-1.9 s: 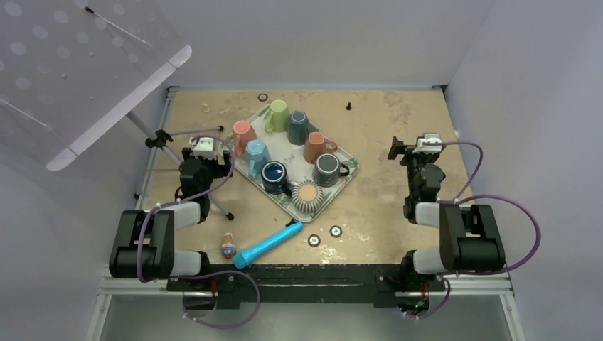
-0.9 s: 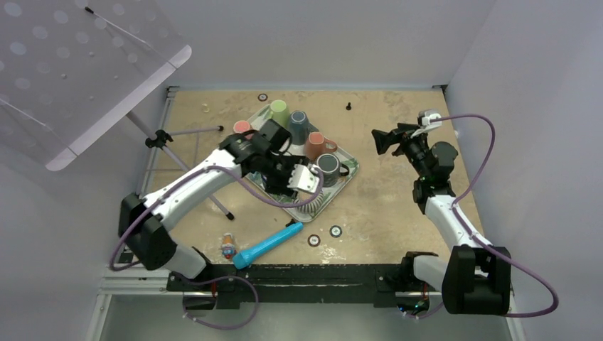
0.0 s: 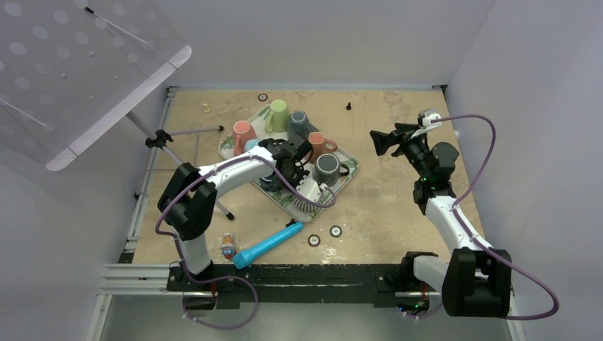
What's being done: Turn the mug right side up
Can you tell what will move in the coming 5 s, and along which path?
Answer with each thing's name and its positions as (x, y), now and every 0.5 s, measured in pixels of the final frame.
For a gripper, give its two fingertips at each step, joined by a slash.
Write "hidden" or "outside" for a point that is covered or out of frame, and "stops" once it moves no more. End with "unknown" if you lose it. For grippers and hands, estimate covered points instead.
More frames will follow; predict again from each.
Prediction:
navy blue mug: (275, 178) (274, 176) (280, 158) (292, 155) (312, 136) (377, 139) (399, 151) (399, 153) hidden (399, 153) (399, 153)
light blue mug: (257, 157) hidden (256, 157) (256, 157) (256, 157) (258, 158) (259, 158) (263, 157) (270, 151) (284, 121) (328, 116)
robot's left gripper: (288, 182)/(286, 185) (289, 174)/(288, 177) (287, 148)/(288, 151) (296, 138)/(298, 141) (289, 125)/(303, 148) (240, 146)/(258, 162) (239, 163)/(255, 175) (249, 169)/(251, 171) (257, 164)/(259, 165) (272, 147)/(274, 149) (263, 143)/(278, 161)
robot's right gripper: (371, 131)/(394, 124) (372, 131)/(395, 125) (325, 160)/(339, 148) (300, 166)/(307, 152) (301, 156)/(302, 155) (393, 121)/(395, 121) (387, 156)/(389, 156) (380, 148)/(398, 147) (322, 146)/(346, 137) (282, 141)/(289, 131) (301, 124)/(302, 123)

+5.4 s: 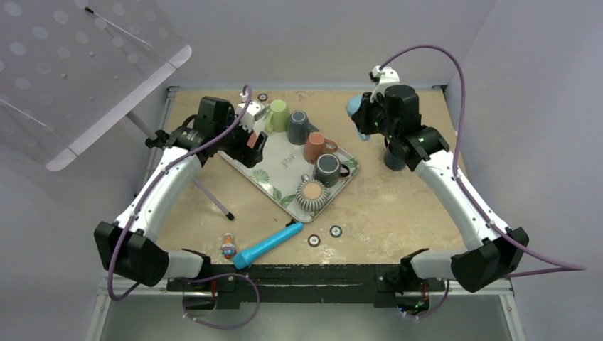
light blue mug: (362, 113) (372, 150) (379, 177) stops
salmon pink mug: (243, 141) (244, 142) (246, 142) (252, 141) (272, 126) (296, 119) (332, 124) (373, 133) stops
robot's left gripper: (240, 142)/(262, 158) (224, 148)/(241, 158) (230, 144)/(243, 152) (241, 151)/(243, 152) (263, 136)/(265, 137) (278, 147)/(282, 153) (248, 135)/(269, 154) (248, 146)/(266, 167) (261, 158)/(274, 183) (325, 154)/(325, 183) (348, 158)/(347, 181)
robot's right gripper: (354, 116)/(356, 116) (366, 185)/(368, 184) (361, 183)/(377, 180) (358, 163)/(386, 159) (295, 146)/(310, 132) (288, 140)/(288, 139) (366, 86)/(368, 85) (364, 137)/(366, 136) (358, 136)/(372, 131) (374, 107)/(398, 105) (395, 116)/(418, 119)

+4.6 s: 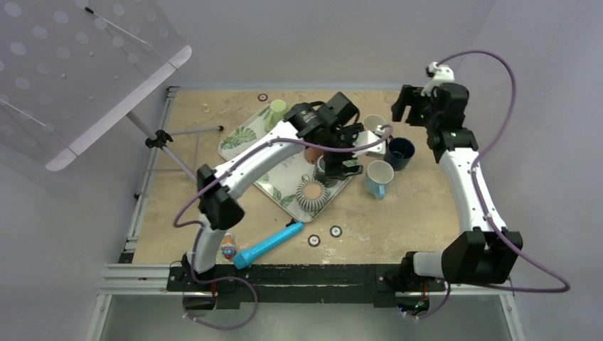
dark gray mug with black handle: (328, 170) (328, 170) (321, 168) (311, 169) (293, 132) (299, 135) (313, 124) (376, 109) (451, 140) (440, 166) hidden
striped round mug: (312, 194) (312, 194) (312, 194) (305, 200) (304, 201) (304, 201) (304, 201) (304, 201) (304, 201) (305, 198) (309, 176)
robot's left gripper: (345, 153)/(344, 179) (348, 157)/(346, 179) (336, 172)/(335, 178) (331, 166)/(330, 169) (313, 113)/(315, 117) (320, 117)/(322, 120) (325, 117)/(326, 122) (292, 115)/(307, 145) (281, 177)/(281, 200) (290, 179)/(286, 195) (294, 187)/(291, 194)
robot's right gripper: (392, 107)/(417, 108) (395, 115)/(418, 117) (395, 113)/(418, 115) (394, 113)/(417, 114) (340, 141)/(356, 127) (304, 151)/(307, 137) (310, 149)/(310, 148) (375, 111)/(376, 111) (447, 150)/(448, 151) (428, 164)/(430, 165) (425, 156)/(439, 160)

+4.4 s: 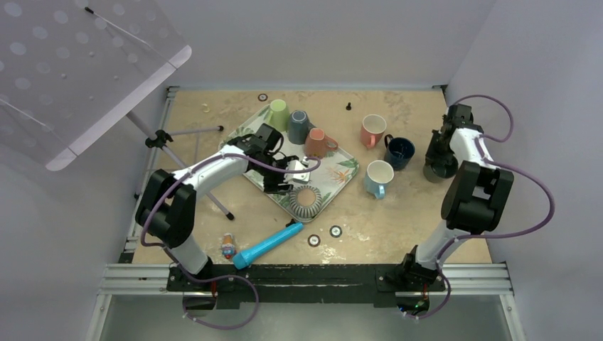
striped round mug: (304, 201) (309, 178) (313, 156) (317, 133) (322, 130) (324, 128) (325, 129) (336, 139) (347, 185) (352, 207) (352, 208)
robot's left gripper: (289, 178)/(286, 195) (294, 188)/(290, 198) (292, 189)/(291, 192) (297, 144)/(299, 148) (305, 144)/(306, 148) (302, 140)/(304, 143) (303, 143)/(304, 147) (286, 139)/(297, 166) (267, 148)/(280, 175) (280, 141)/(289, 168) (284, 139)/(290, 167)
robot's right gripper: (429, 164)/(430, 165) (424, 158)/(438, 162) (429, 137)/(450, 143) (355, 133)/(369, 127) (331, 149)/(332, 138) (332, 164)/(339, 147) (323, 157)/(322, 139) (334, 123)/(335, 123) (336, 205)/(337, 205) (337, 214)/(338, 214) (326, 198)/(349, 191)

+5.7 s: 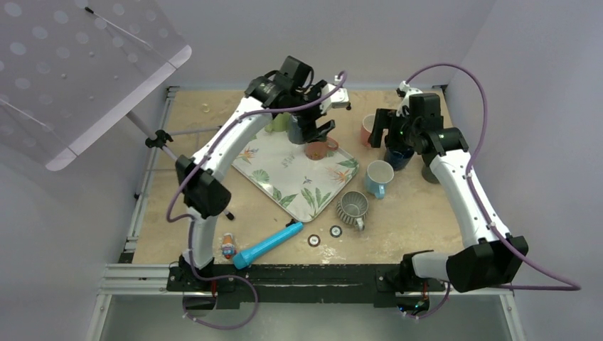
terracotta patterned mug: (318, 144) (318, 144) (317, 143) (308, 155) (304, 136) (313, 106) (332, 100) (384, 109) (431, 173) (416, 191) (413, 190)
robot's left gripper: (322, 114)/(327, 141) (333, 124)/(336, 147) (330, 137)/(330, 148) (326, 150)/(326, 152) (320, 122)/(321, 124) (323, 80)/(324, 82) (340, 74)/(342, 76) (308, 61)/(331, 81) (268, 104)/(289, 116) (257, 120)/(272, 128) (263, 119)/(275, 125)
robot's right gripper: (370, 140)/(395, 141) (372, 145)/(397, 146) (373, 148)/(399, 148) (374, 147)/(399, 147) (364, 139)/(388, 138) (331, 121)/(341, 120) (329, 108)/(330, 108) (374, 109)/(376, 109) (415, 172)/(418, 173) (402, 190)/(404, 191) (398, 187)/(406, 191)

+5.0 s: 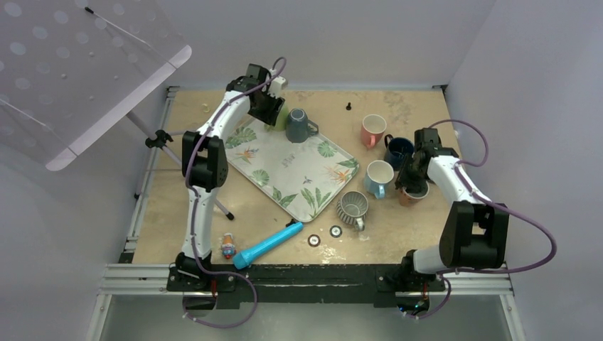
light green mug: (277, 116) (277, 116) (276, 113) (271, 98) (287, 77) (312, 82) (350, 111) (390, 199) (384, 216) (381, 215) (386, 213)
blue-gray mug: (300, 127) (300, 127) (300, 127) (300, 127) (300, 127) (300, 127) (300, 127) (300, 127) (298, 128) (289, 134) (277, 144)
robot's left gripper: (263, 119)/(275, 125) (264, 125)/(273, 129) (266, 127)/(268, 128) (256, 111)/(259, 112) (277, 95)/(279, 96) (298, 109)/(299, 109) (273, 111)/(290, 123) (292, 110)/(296, 135) (307, 107)/(308, 131) (303, 127)/(300, 141) (292, 144)/(291, 147)
robot's right gripper: (398, 187)/(406, 191) (402, 172)/(415, 177) (407, 166)/(421, 171) (386, 136)/(411, 145) (320, 99)/(329, 98) (301, 86)/(302, 85) (344, 100)/(347, 100) (375, 199)/(378, 199) (368, 215)/(371, 215) (365, 214)/(368, 214) (372, 213)/(375, 213)

